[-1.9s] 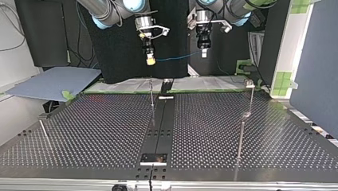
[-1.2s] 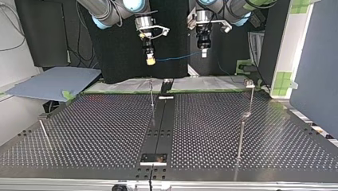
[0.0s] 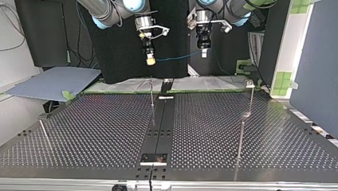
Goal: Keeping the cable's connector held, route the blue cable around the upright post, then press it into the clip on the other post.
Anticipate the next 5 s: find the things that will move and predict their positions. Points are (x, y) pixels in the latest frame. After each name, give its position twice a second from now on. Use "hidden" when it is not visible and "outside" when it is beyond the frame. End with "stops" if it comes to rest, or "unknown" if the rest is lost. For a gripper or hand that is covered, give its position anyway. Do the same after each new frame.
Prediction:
blue cable with connector: (200, 52) (200, 52) (200, 52) (200, 52) (200, 52) (200, 51) (202, 52) (203, 53) (205, 55) (208, 61) (214, 73)
robot's left gripper: (203, 55) (203, 55) (203, 55) (203, 55) (203, 55) (203, 55) (207, 55) (208, 55) (209, 57) (213, 63) (220, 76)
robot's right gripper: (151, 61) (151, 61) (151, 61) (151, 61) (151, 61) (153, 54) (153, 53) (153, 53) (152, 60) (156, 73) (156, 86)

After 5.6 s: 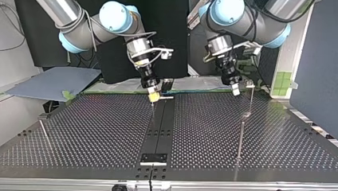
blue cable with connector: (222, 88) (233, 101) (242, 117) (247, 134) (249, 148) (248, 153) (245, 149) (242, 146) (236, 144) (233, 141) (230, 140)
robot's left gripper: (235, 92) (257, 107) (276, 128) (281, 144) (289, 156) (277, 158) (275, 156) (265, 144) (251, 136) (253, 134) (248, 135)
robot's right gripper: (155, 96) (158, 105) (161, 118) (163, 127) (167, 136) (166, 141) (166, 133) (165, 124) (164, 117) (165, 105) (166, 99)

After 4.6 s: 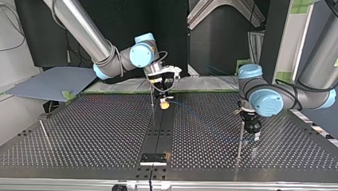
blue cable with connector: (233, 140) (230, 139) (228, 140) (225, 141) (219, 137) (216, 135) (212, 131) (209, 127) (208, 126) stops
robot's right gripper: (165, 102) (166, 98) (167, 91) (167, 83) (166, 76) (162, 70) (156, 65) (151, 61) (147, 60) (143, 63) (139, 63)

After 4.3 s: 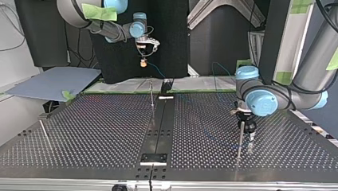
blue cable with connector: (208, 126) (207, 125) (207, 124) (207, 123) (207, 123) (207, 122) (207, 121) (208, 120) stops
robot's left gripper: (247, 135) (248, 134) (249, 135) (248, 134) (248, 134) (252, 132) (249, 126) (248, 130) (250, 128) (253, 124) (251, 122)
robot's right gripper: (144, 62) (141, 63) (137, 62) stops

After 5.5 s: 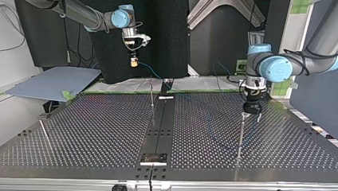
robot's left gripper: (251, 119) (257, 119) (247, 117) (251, 112) (252, 109) (246, 102) (254, 108) (258, 117) (265, 125) (261, 125) (264, 114)

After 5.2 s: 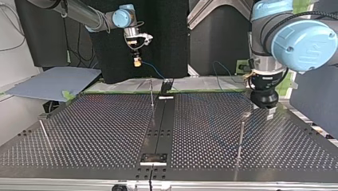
robot's left gripper: (264, 111) (264, 112) (264, 112) (262, 113) (241, 114) (223, 122) (199, 117) (200, 119) (209, 126) (213, 130) (213, 129)

